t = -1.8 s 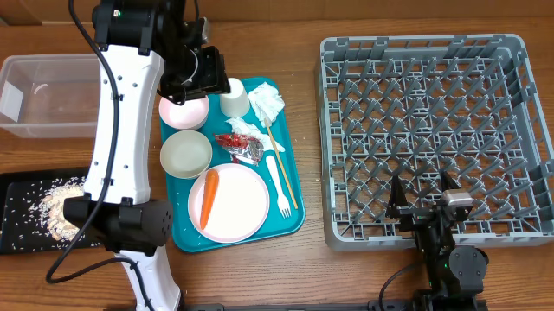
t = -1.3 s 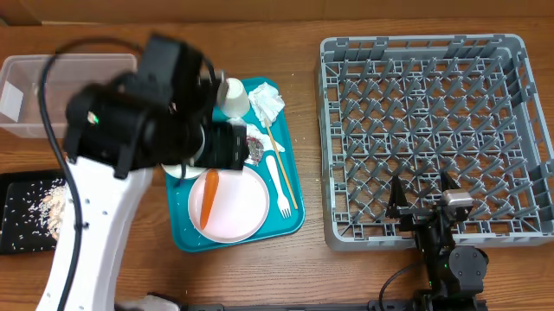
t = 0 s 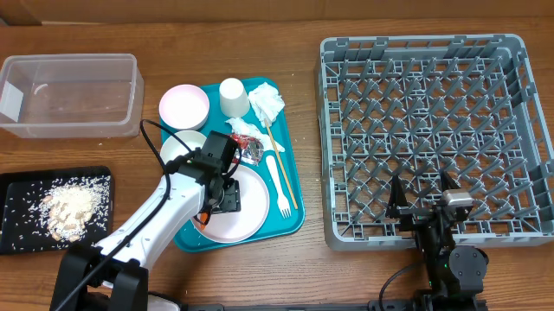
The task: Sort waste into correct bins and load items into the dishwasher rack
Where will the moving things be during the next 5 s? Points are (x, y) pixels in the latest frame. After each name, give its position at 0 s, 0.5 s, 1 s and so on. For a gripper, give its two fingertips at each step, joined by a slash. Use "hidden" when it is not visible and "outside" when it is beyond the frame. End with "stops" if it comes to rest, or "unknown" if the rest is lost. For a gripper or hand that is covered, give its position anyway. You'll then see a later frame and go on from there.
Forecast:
orange carrot: (209, 198) (209, 198) (209, 198) (212, 198) (215, 198) (217, 198) (218, 200) (215, 181) (145, 181) (72, 188) (56, 202)
robot's left gripper: (201, 205)/(230, 202) (199, 201)/(228, 198) (201, 195)/(230, 193) (205, 201)/(232, 199) (209, 201)/(233, 200) (213, 197)/(230, 197) (215, 197)/(225, 198) (213, 180)/(223, 180) (140, 160)/(150, 154) (62, 197)/(67, 186) (51, 208)/(55, 198)

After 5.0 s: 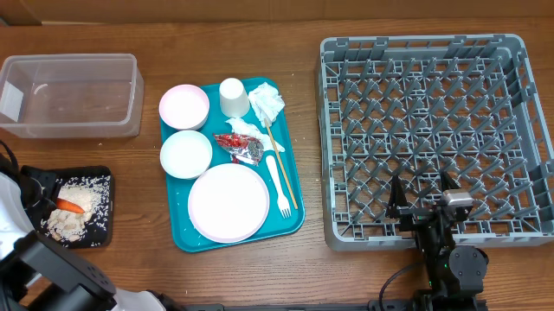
orange carrot: (56, 202) (55, 202) (73, 222) (70, 222) (67, 222) (66, 222) (66, 222) (66, 222) (70, 224) stops
robot's left gripper: (51, 208)/(55, 198) (52, 208)/(55, 199) (53, 215)/(65, 190) (65, 173)/(73, 149) (163, 149)/(184, 134) (232, 167)/(274, 170) (249, 191)/(290, 196) (238, 190)/(280, 190) (250, 196)/(292, 199) (230, 187)/(274, 185) (166, 187)/(214, 169)

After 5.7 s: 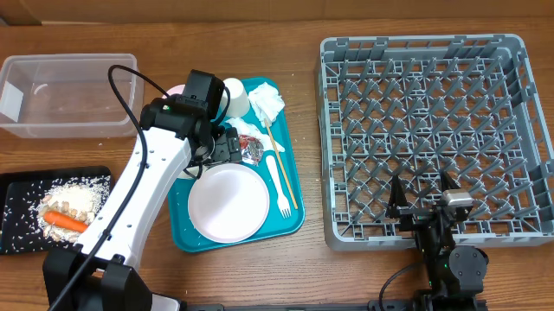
robot's left gripper: (185, 163)/(230, 154) (143, 178)/(186, 152) (121, 191)/(159, 157) (119, 191)/(153, 154) (94, 208)/(117, 162) stops
robot's right gripper: (396, 176)/(442, 173) (395, 176)/(442, 173) (387, 180)/(431, 172) (359, 207)/(376, 187) (371, 241)/(383, 195) (380, 175)/(400, 127) (274, 172)/(301, 133) (235, 193)/(267, 165) (238, 202)/(270, 177) (238, 207)/(269, 184) (239, 203)/(272, 185)

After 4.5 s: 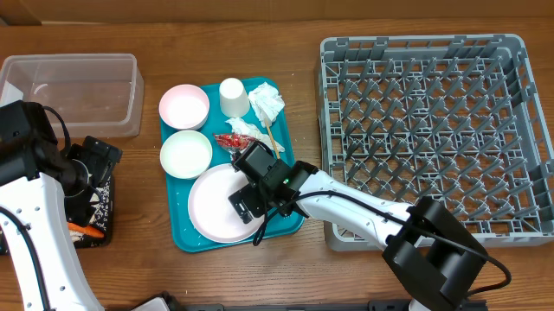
pink plate: (229, 203) (229, 203) (229, 203) (229, 203) (228, 204) (226, 205) (228, 212) (234, 190) (380, 84) (462, 57) (454, 73)
robot's right gripper: (238, 207)/(269, 184) (239, 203)/(272, 185) (235, 206)/(269, 188) (249, 199)/(273, 189) (257, 196)/(268, 192) (262, 194)/(262, 194) (264, 200)/(265, 200) (277, 176)/(277, 176) (433, 95)/(433, 95) (503, 75)/(504, 76) (484, 84)/(485, 84)

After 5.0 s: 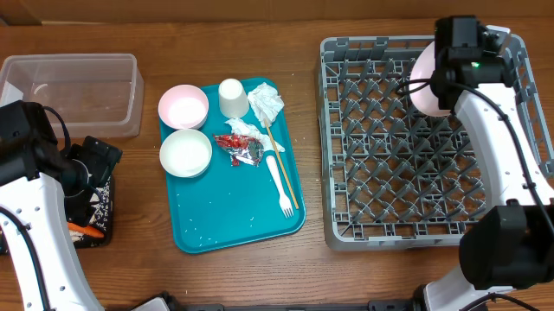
pink plate: (454, 73) (461, 69) (463, 67) (458, 69) (451, 73) (445, 80) stops
robot's right gripper: (484, 84)/(485, 84) (488, 74)/(489, 74) (496, 73)/(497, 73) (489, 73)/(489, 73) (484, 78)/(485, 78) (443, 82)/(473, 82) (380, 74)/(430, 74) (286, 118)/(320, 107) (229, 162)/(265, 147) (250, 163)/(292, 154) (279, 133)/(329, 131)

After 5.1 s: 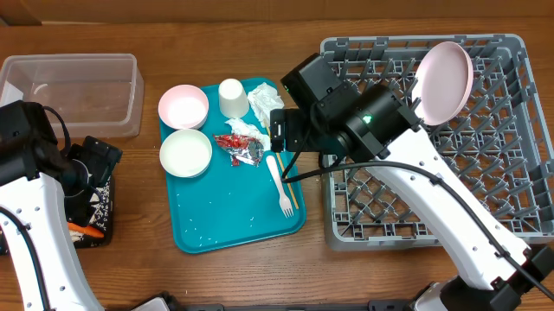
white bowl: (185, 153) (185, 153) (185, 153) (185, 153) (185, 153) (185, 153) (185, 153) (187, 155) (190, 158) (192, 162) (197, 150)
robot's left gripper: (95, 208)/(118, 162) (95, 208)/(118, 162) (95, 208)/(118, 162) (99, 209)/(122, 164) (138, 185)/(166, 146) (152, 183)/(184, 150) (158, 192)/(189, 163) (158, 186)/(185, 161) (169, 180)/(177, 172) (173, 180)/(173, 180) (176, 164)/(176, 164)
robot's right gripper: (276, 134)/(326, 133) (236, 133)/(281, 132) (242, 133)/(288, 131) stops

